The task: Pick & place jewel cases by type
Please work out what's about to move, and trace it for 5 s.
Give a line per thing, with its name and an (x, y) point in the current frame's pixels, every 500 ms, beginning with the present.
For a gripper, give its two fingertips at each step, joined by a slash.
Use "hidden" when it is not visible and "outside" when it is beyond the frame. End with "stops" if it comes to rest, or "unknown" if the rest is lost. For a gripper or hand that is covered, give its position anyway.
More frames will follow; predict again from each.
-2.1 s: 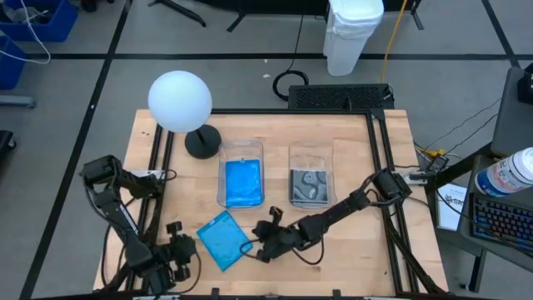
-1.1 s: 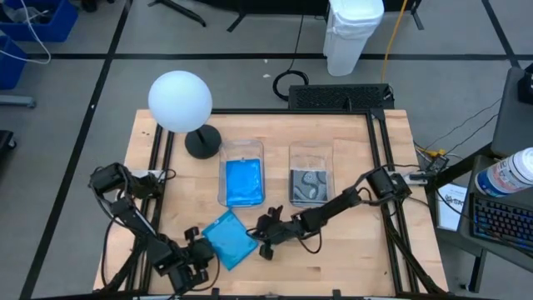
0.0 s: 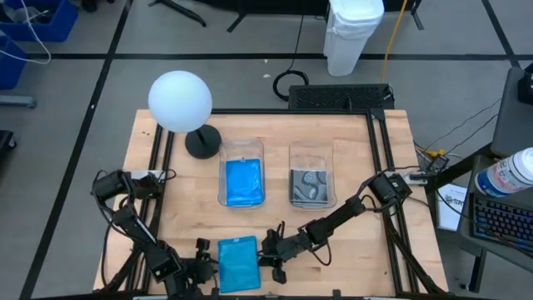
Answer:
blue jewel case: (239, 264) (243, 260) (248, 249) (249, 249) (252, 245) (254, 247) (252, 251) (247, 255) (243, 253) (238, 254) (235, 251)
robot's left gripper: (223, 261)/(222, 269) (228, 254)/(228, 262) (230, 255)/(229, 263) (230, 256)/(229, 263) (230, 256)/(229, 263) (226, 258)/(225, 265) (226, 258)/(224, 266) (232, 257)/(230, 265) (237, 261)/(235, 268) (235, 263)/(233, 270) (220, 269)/(219, 277)
robot's right gripper: (253, 260)/(253, 260) (245, 251)/(245, 251) (246, 258)/(246, 257) (250, 266)/(249, 258) (255, 257)/(255, 247) (256, 260)/(257, 250) (256, 272)/(255, 262) (252, 273)/(252, 264) (251, 261)/(254, 255) stops

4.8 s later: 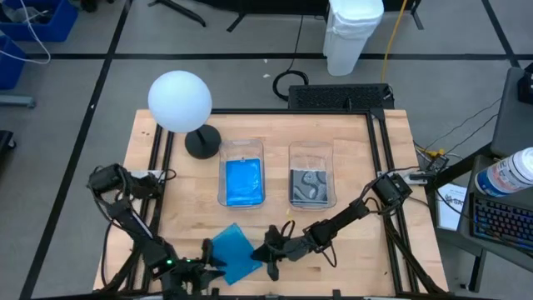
blue jewel case: (234, 254) (236, 246) (238, 252) (239, 253) (244, 253) (245, 253) (244, 255) (244, 254) (244, 252) (243, 252) (241, 256)
robot's left gripper: (229, 266)/(227, 273) (208, 264)/(207, 274) (215, 242)/(217, 263) (229, 243)/(229, 266) (234, 247)/(234, 259) (234, 253)/(233, 256) (233, 253)/(232, 256) (233, 252)/(233, 256) (233, 252)/(232, 256) (225, 260)/(223, 268) (206, 256)/(204, 268)
robot's right gripper: (250, 257)/(250, 255) (255, 255)/(255, 254) (257, 259)/(258, 258) (258, 260)/(258, 259) (259, 267)/(259, 264) (260, 266)/(260, 255) (266, 260)/(270, 248) (255, 255)/(258, 242) (255, 259)/(255, 258) stops

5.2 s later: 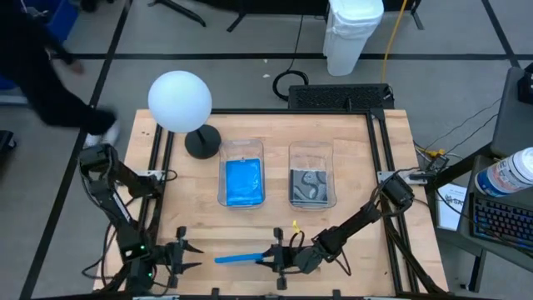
blue jewel case: (239, 258) (230, 221) (237, 174) (240, 173) (241, 180) stops
robot's left gripper: (204, 255)/(202, 265) (210, 261)/(209, 265) (211, 262)/(211, 263) (210, 263)/(210, 264) (210, 264)/(210, 265) (210, 266)/(210, 267) (218, 262)/(218, 263) (223, 263)/(223, 264) (207, 225)/(207, 225) (213, 187)/(213, 187) (190, 177)/(190, 177)
robot's right gripper: (253, 261)/(253, 258) (246, 229)/(247, 227) (247, 166)/(247, 165) (247, 174)/(247, 173) (246, 181)/(248, 181) (245, 186)/(249, 184) (247, 176)/(252, 170) (269, 193)/(270, 184) (304, 194)/(304, 194) (320, 181)/(320, 181) (327, 173)/(327, 173)

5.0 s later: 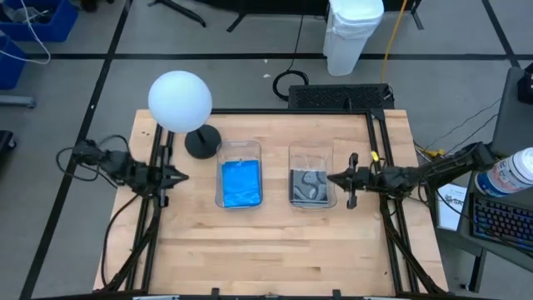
robot's left gripper: (190, 177)/(190, 177) (204, 194)/(204, 194) (206, 199)/(206, 199) stops

